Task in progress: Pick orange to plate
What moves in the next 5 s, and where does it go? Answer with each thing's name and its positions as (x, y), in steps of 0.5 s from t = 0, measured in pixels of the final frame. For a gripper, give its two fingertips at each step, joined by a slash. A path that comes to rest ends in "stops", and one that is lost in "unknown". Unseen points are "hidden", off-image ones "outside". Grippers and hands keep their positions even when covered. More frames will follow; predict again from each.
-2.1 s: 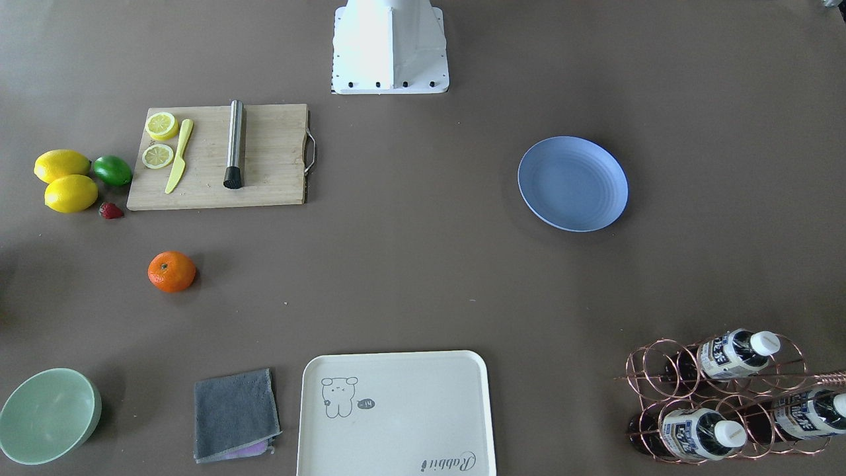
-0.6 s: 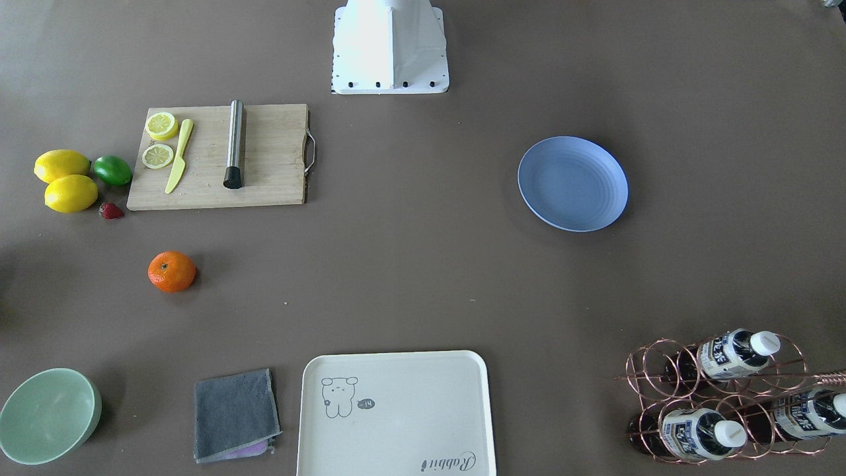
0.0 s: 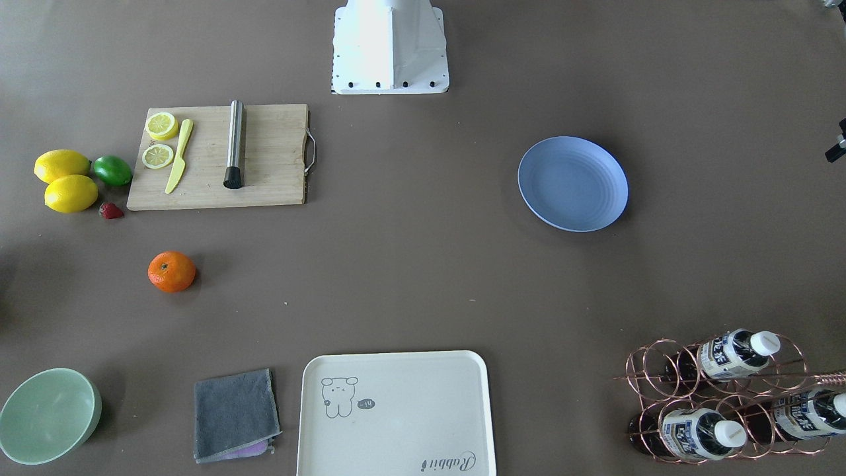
blue plate: (572, 184) (572, 184) (572, 184) (572, 184) (570, 184) (539, 177) (499, 183) (440, 211) (402, 231) stops
robot's left gripper: outside/(823, 159) (764, 185)/(725, 174) (674, 186)/(639, 177) (636, 187)/(603, 180) (616, 188)/(604, 186) (597, 175)/(596, 175) (546, 188)/(544, 187) (474, 218)/(472, 218) (454, 230)/(452, 229) (493, 242)/(467, 240) (632, 262)/(586, 258)
robot's right gripper: outside outside (33, 205)/outside (44, 208)/outside (45, 208)/outside (45, 208)/outside (45, 208)/outside (45, 208)/outside (47, 208)/outside (55, 210)/outside (100, 234)/(44, 238)

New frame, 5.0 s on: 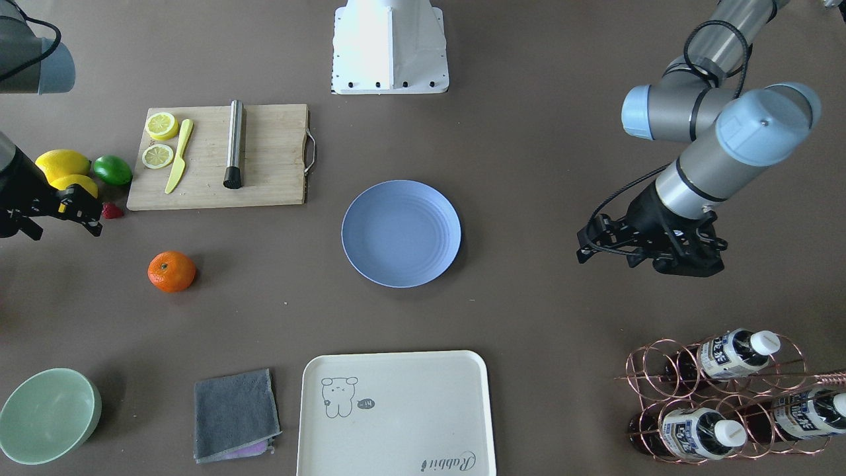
orange: (172, 271) (172, 271) (172, 271) (174, 270) (176, 270) (181, 267) (223, 251) (306, 238) (382, 229) hidden hidden
robot's left gripper: (618, 262)/(572, 258) (819, 245)/(763, 236) outside outside outside outside outside outside outside stops
robot's right gripper: (95, 231)/(39, 234) (151, 254)/(96, 260) (177, 272)/(123, 279) (189, 274)/(137, 281) (196, 277)/(147, 284) (205, 277)/(167, 282) (245, 259)/(204, 262) (350, 247)/(310, 243) (415, 239)/(378, 233) (423, 238)/(387, 233) (420, 242)/(384, 237)

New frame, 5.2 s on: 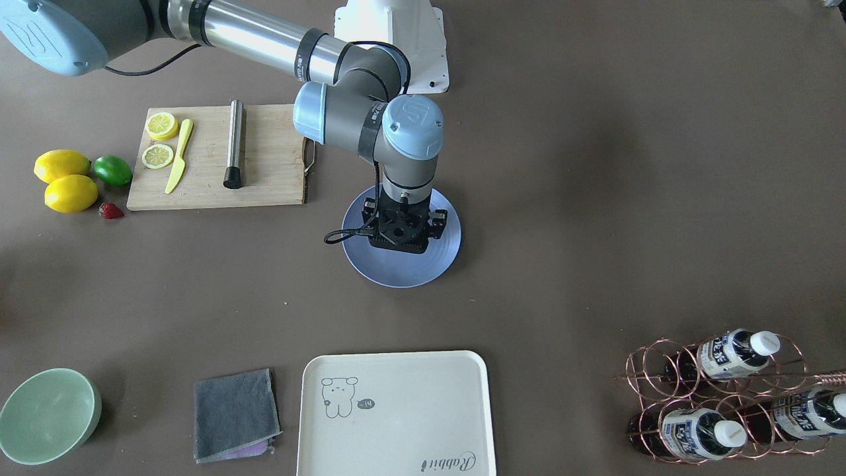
robot's right gripper: (420, 242)/(383, 236) (429, 239)/(382, 233) (383, 259)/(330, 255) (156, 283)/(92, 290) outside outside outside outside outside stops

